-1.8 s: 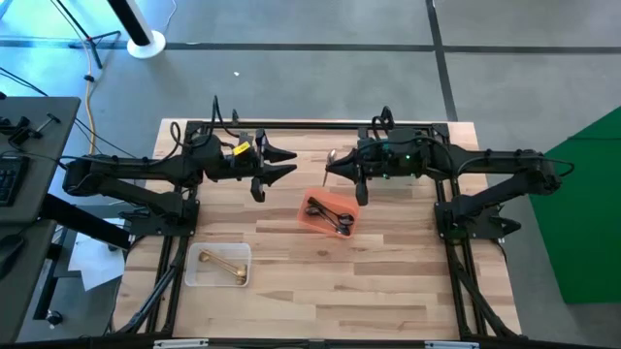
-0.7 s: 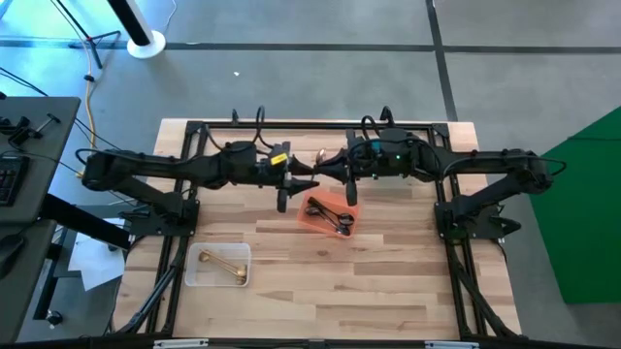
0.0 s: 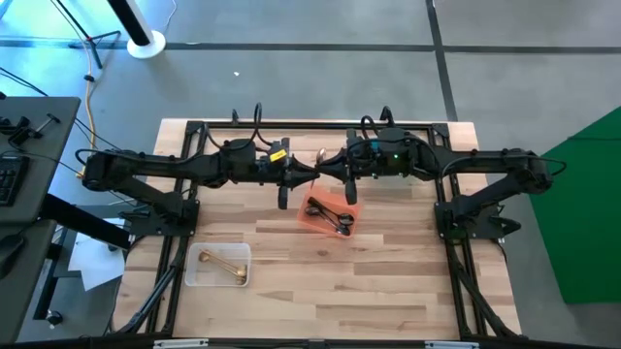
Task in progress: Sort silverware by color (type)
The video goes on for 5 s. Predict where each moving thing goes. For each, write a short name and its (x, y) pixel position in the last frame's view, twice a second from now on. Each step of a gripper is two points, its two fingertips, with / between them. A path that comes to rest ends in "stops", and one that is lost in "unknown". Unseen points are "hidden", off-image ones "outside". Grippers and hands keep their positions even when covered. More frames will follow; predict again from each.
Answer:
gold spoon: (317, 167) (314, 160) (299, 160) (283, 159) (273, 159) (273, 161) (264, 212) (251, 239) (238, 251) (226, 263) (222, 266)
robot's left gripper: (320, 171)/(320, 173) (316, 167)/(316, 168) (287, 161)/(287, 162) (278, 166)/(278, 166) (278, 166)/(278, 166) (278, 166)/(278, 166) (262, 216)/(262, 216) (232, 267)/(232, 268) (213, 262)/(213, 263) stops
robot's right gripper: (316, 169)/(316, 169) (317, 169)/(317, 166) (347, 169)/(349, 155) (356, 173)/(357, 160) (356, 173)/(357, 160) (356, 173)/(357, 160) (356, 173)/(356, 160) (355, 173)/(356, 160) (354, 173)/(356, 160) (348, 176)/(350, 164) (348, 172)/(350, 159)

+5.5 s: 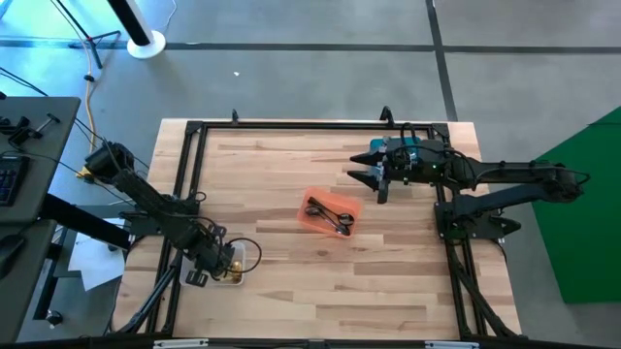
robot's left gripper: (214, 261)/(213, 264) (215, 259)/(211, 269) (239, 230)/(237, 241) (279, 156)/(279, 168) (281, 157)/(282, 169) (280, 154)/(282, 166) stops

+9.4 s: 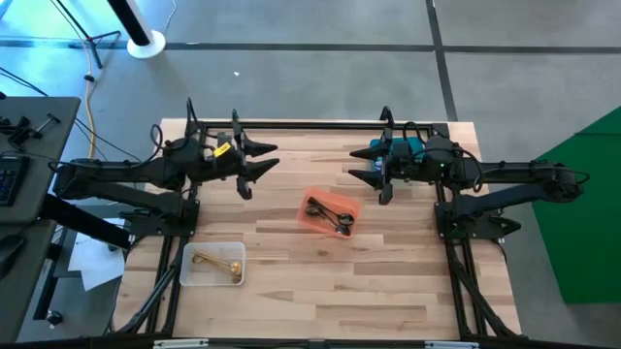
robot's left gripper: (278, 148)/(280, 159) (279, 156)/(280, 168) (280, 163)/(280, 168) (280, 166)/(280, 166) (265, 163)/(265, 163) (255, 159)/(255, 159) (249, 166)/(249, 166) (243, 165)/(243, 165) (244, 170)/(244, 170) (238, 171)/(238, 171) (239, 176)/(239, 176)

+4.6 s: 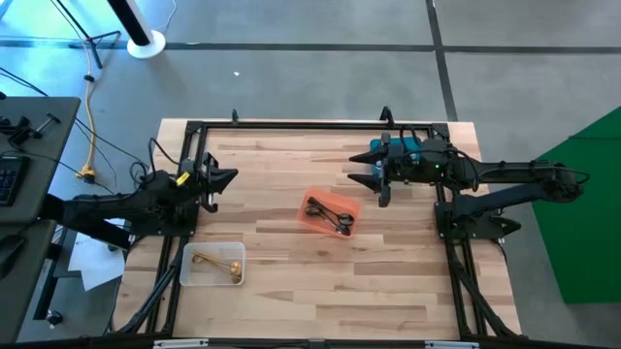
robot's left gripper: (239, 172)/(239, 172) (241, 182)/(241, 182) (245, 191)/(245, 191) stops
robot's right gripper: (348, 174)/(349, 160) (348, 174)/(349, 160) (348, 175)/(349, 160) (348, 176)/(349, 161) (348, 171)/(350, 156) (348, 170)/(350, 156) (348, 170)/(350, 156) (348, 171)/(350, 156) (348, 171)/(350, 157) (349, 165)/(349, 164) (359, 169)/(359, 169)

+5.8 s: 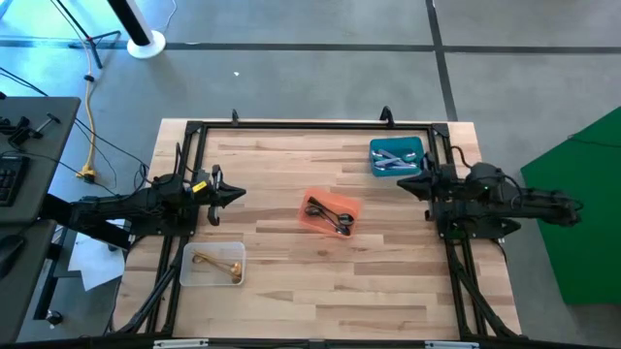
robot's right gripper: (397, 182)/(397, 182) (392, 189)/(392, 189) (387, 195)/(387, 195) (391, 198)/(391, 198) stops

